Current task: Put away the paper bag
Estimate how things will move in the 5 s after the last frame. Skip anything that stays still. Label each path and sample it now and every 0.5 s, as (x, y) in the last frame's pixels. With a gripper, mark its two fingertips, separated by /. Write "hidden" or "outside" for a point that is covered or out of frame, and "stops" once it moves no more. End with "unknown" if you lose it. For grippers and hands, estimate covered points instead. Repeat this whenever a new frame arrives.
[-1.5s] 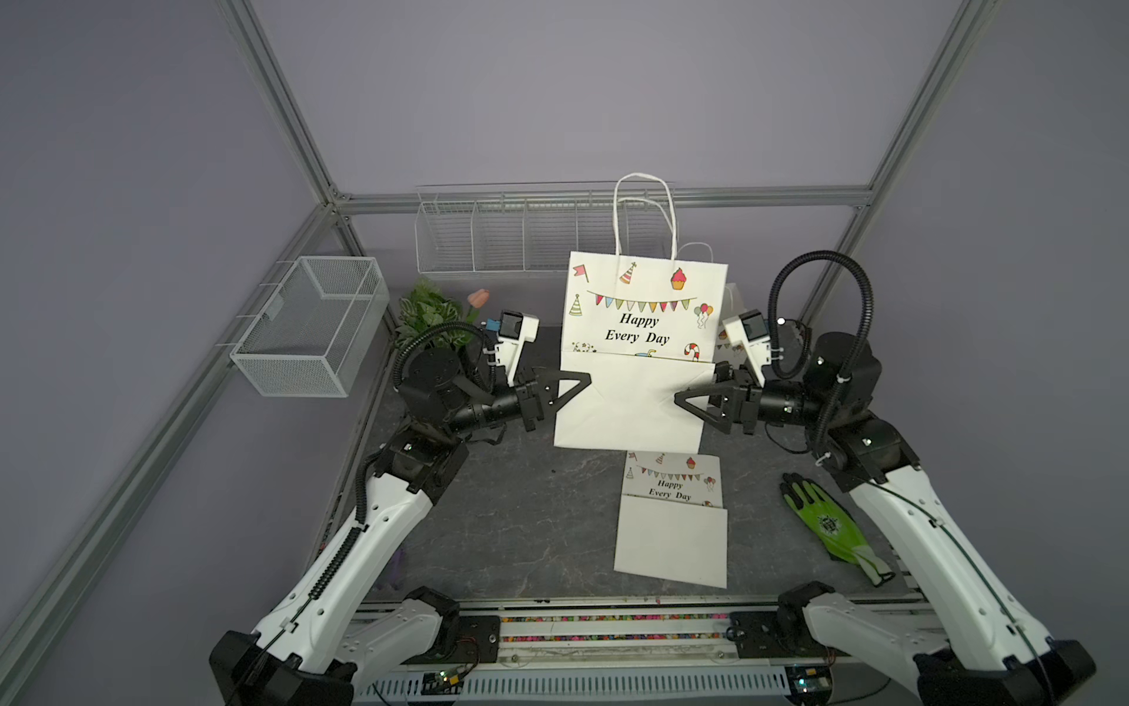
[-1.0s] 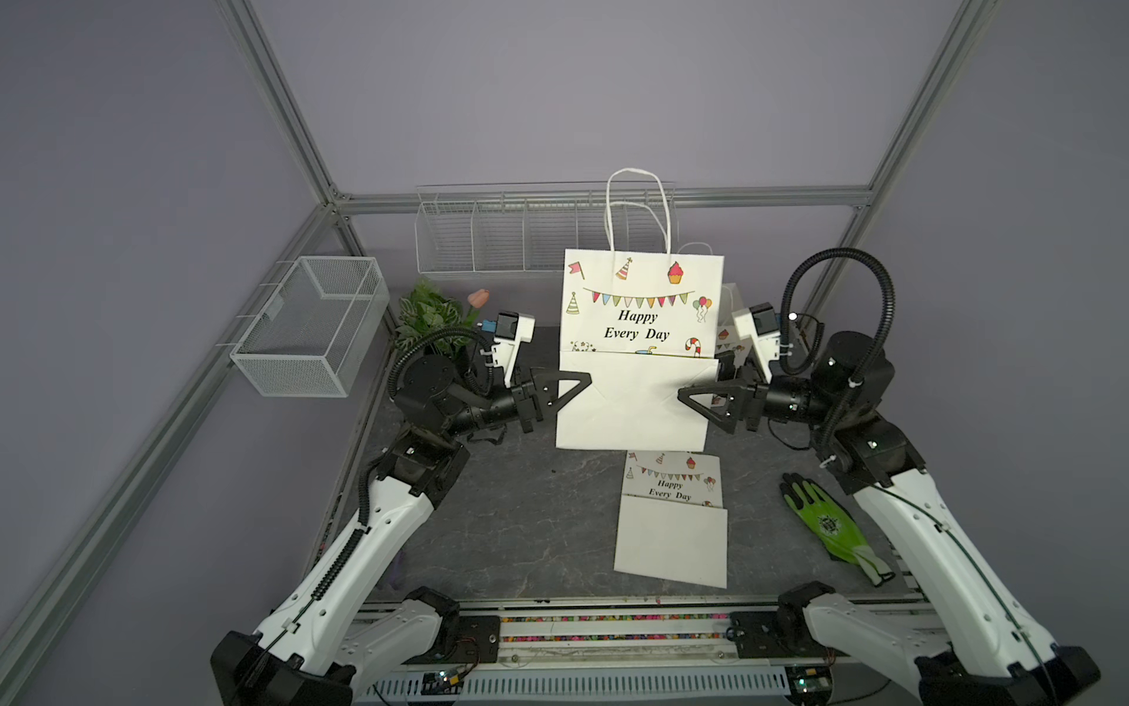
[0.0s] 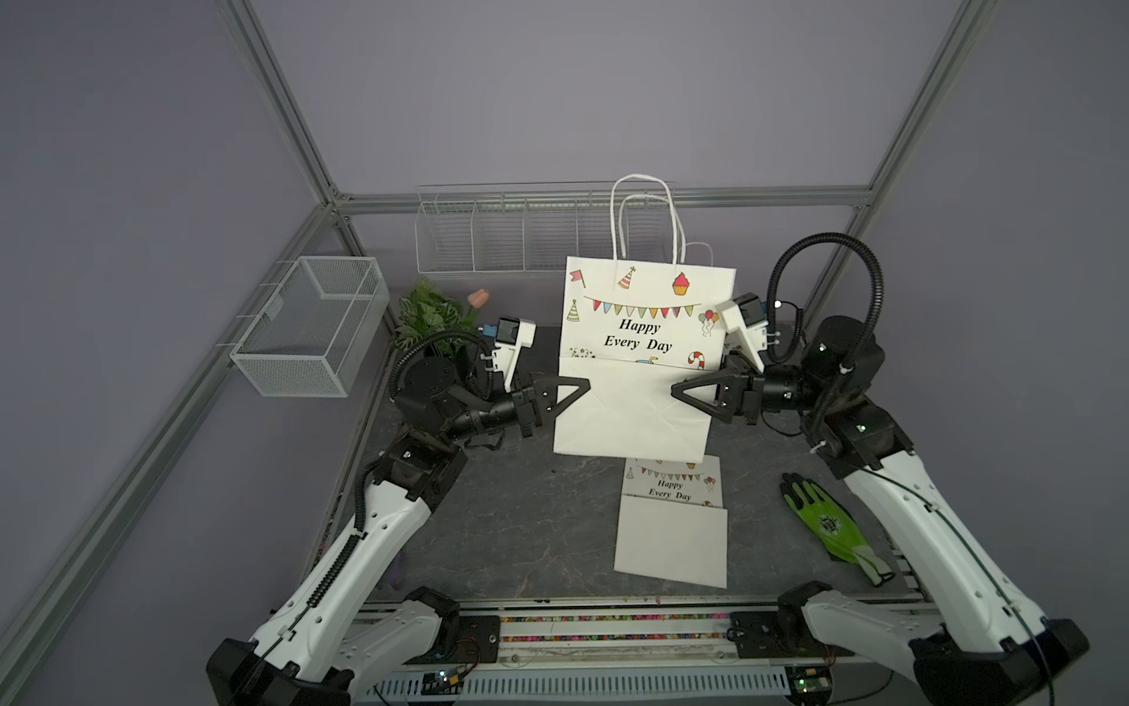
folded white printed paper bag: (642, 353) (641, 363) (641, 374) (624, 404) (594, 441) (564, 478) (544, 482) (522, 487) stops
robot's left gripper: (586, 384)/(586, 384) (586, 382)/(586, 382) (566, 385)/(588, 403) (472, 376)/(518, 386) (467, 380)/(515, 386) (476, 384)/(521, 388) (477, 384)/(521, 387) (476, 384)/(519, 387) (475, 389)/(521, 388) (489, 384)/(530, 379) (540, 363)/(575, 365)
robot's right gripper: (670, 388)/(665, 374) (664, 389)/(664, 383) (665, 389)/(665, 389) (645, 443)/(645, 443) (597, 472)/(598, 472) (575, 488)/(576, 488) (567, 496)/(569, 496) (534, 498)/(539, 500) (520, 493)/(545, 496) (573, 446)/(607, 443) (699, 381)/(737, 381)

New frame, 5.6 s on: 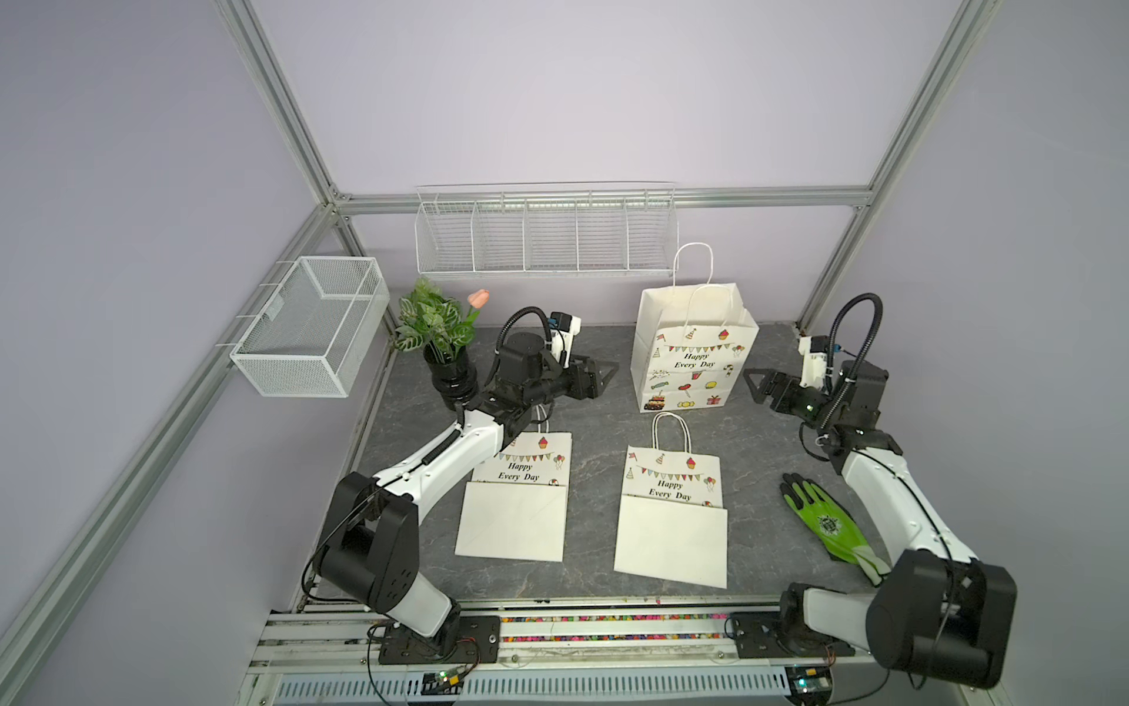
white paper bag with cake print: (692, 342) (692, 342) (686, 344) (682, 341) (677, 337) (679, 337) (681, 337) (680, 337) (676, 334) (640, 298) (635, 337)
robot's left gripper: (592, 360)/(618, 367) (596, 366)/(623, 374) (593, 370)/(621, 378) (594, 370)/(621, 378) (587, 365)/(617, 374) (602, 340)/(638, 355) (633, 332)/(662, 347) (653, 335)/(659, 338) (651, 325)/(652, 325) (597, 322)/(597, 322) (585, 357)/(586, 357)
robot's right gripper: (747, 372)/(778, 380) (750, 334)/(772, 336) (736, 344)/(750, 344) (731, 343)/(739, 343) (725, 338)/(728, 338) (719, 349)/(751, 347) (746, 338)/(782, 332) (742, 345)/(778, 340) (741, 348)/(775, 345) (728, 346)/(747, 346) (706, 364)/(719, 354)

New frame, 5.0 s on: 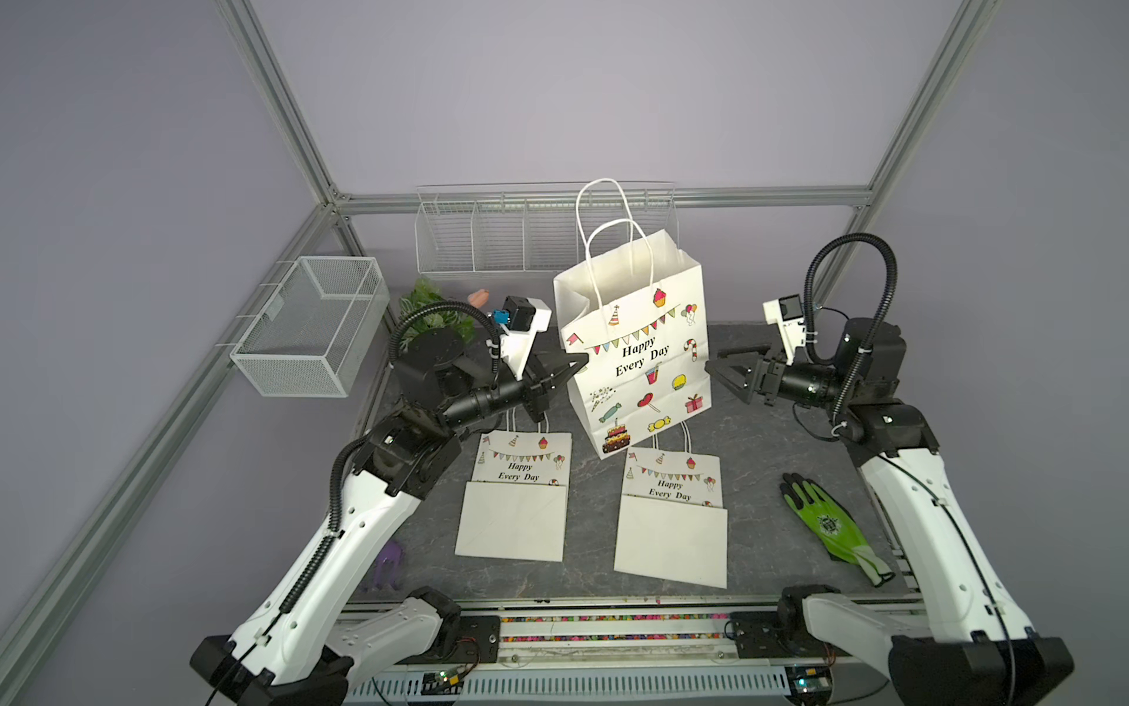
white paper bag with cake print: (635, 337) (633, 356) (638, 376) (644, 384) (647, 388) (653, 377) (659, 366) (654, 369) stops
robot's left gripper: (585, 357)/(586, 357) (584, 370)/(584, 370) (584, 371)/(584, 371) (583, 385)/(583, 385) (576, 381)/(576, 381) (572, 374)/(576, 381) (532, 362)/(565, 391) (557, 358)/(578, 372) (553, 365)/(571, 392) (524, 379)/(552, 413) (565, 375)/(584, 398)
robot's right gripper: (706, 364)/(719, 354) (681, 387)/(691, 364) (672, 400)/(680, 377) (680, 397)/(685, 380) (685, 404)/(687, 395) (686, 398)/(686, 397) (703, 378)/(704, 378) stops

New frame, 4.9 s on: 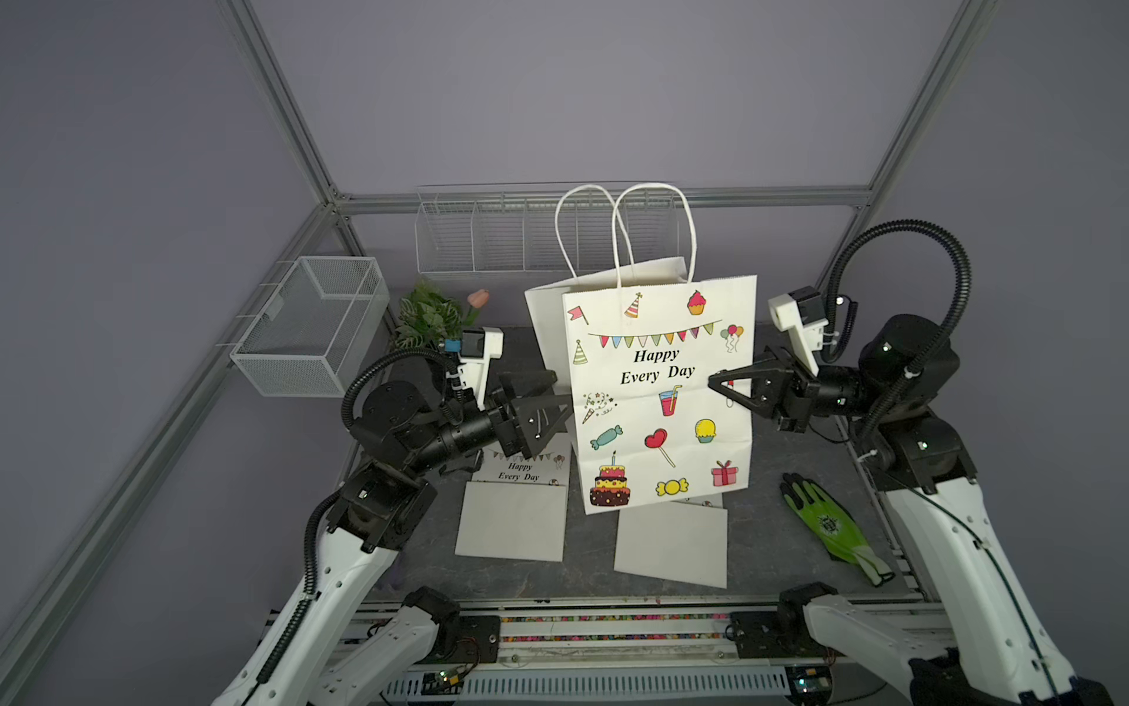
white paper bag with cake print: (649, 376) (652, 375) (660, 381) (661, 378) (654, 374) (648, 377) (642, 381) (638, 387) (638, 394) stops
robot's left gripper: (555, 376)/(576, 401) (576, 370)/(592, 391) (540, 386)/(570, 417) (554, 396)/(576, 423) (577, 387)/(580, 402) (576, 392)/(578, 400) (578, 388)/(580, 401) (566, 376)/(570, 419) (561, 359)/(564, 409) (565, 355)/(569, 400) (570, 351)/(587, 385)
robot's right gripper: (707, 380)/(707, 379) (697, 385)/(696, 384) (718, 390)/(718, 389) (727, 390)/(726, 388) (719, 375)/(719, 374) (705, 370)/(704, 369) (690, 372)/(690, 371) (691, 373)/(691, 372) (690, 374)/(690, 373) (669, 373)/(669, 372) (658, 370)/(658, 370)

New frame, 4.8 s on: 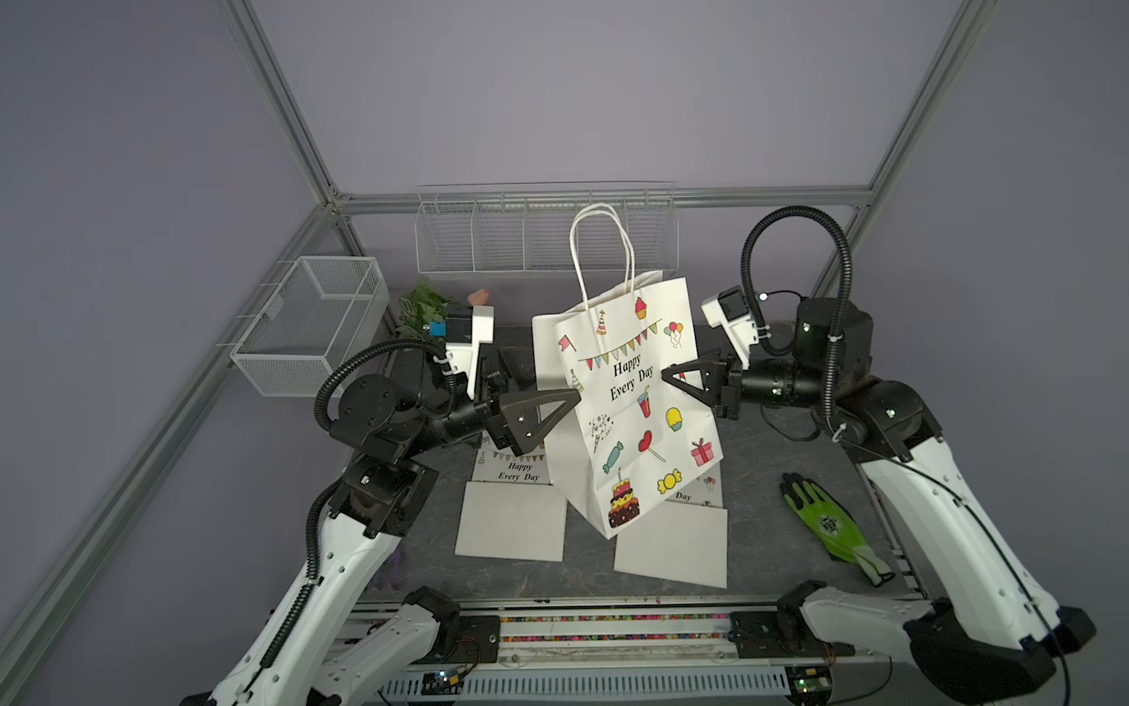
robot's left gripper: (565, 352)/(576, 394) (573, 357)/(588, 378) (573, 364)/(580, 373) (572, 363)/(578, 371) (570, 359)/(580, 371) (571, 364)/(574, 367) (578, 354)/(578, 355) (588, 350)/(588, 351) (592, 339)/(592, 339) (589, 337)/(589, 338) (593, 328)/(593, 328)
robot's right gripper: (662, 370)/(663, 370) (659, 369)/(660, 369) (667, 368)/(668, 368) (669, 371)/(670, 370) (666, 372)/(667, 372) (662, 377)/(672, 368) (684, 362)/(697, 345) (741, 353)/(751, 332) (714, 393)/(716, 359) (686, 409)/(688, 379) (660, 401)/(661, 393)

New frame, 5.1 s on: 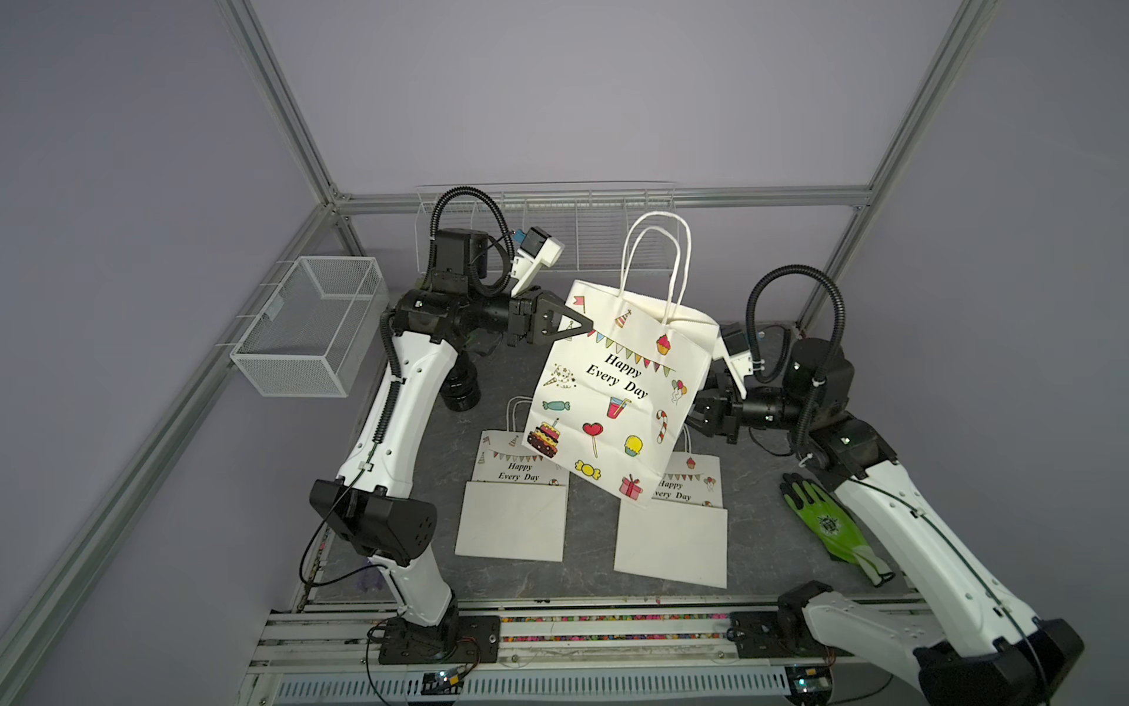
white paper bag with cake print: (621, 381) (621, 380) (621, 379) (609, 373) (599, 367) (598, 365) (598, 362) (596, 376) stops
robot's left gripper: (592, 326)/(592, 326) (588, 317)/(588, 317) (588, 317)/(588, 317) (584, 313)/(584, 313) (566, 315)/(566, 315) (565, 313)/(565, 313) (565, 313)/(565, 313) (567, 324)/(566, 325) stops
robot's right gripper: (660, 403)/(661, 391) (655, 420)/(656, 403) (655, 423)/(655, 405) (658, 422)/(666, 397) (665, 418)/(678, 390) (611, 415)/(623, 398) (610, 405)/(626, 389) (657, 370)/(695, 342) (642, 354)/(671, 323) (636, 380)/(647, 354) (645, 365)/(647, 362)

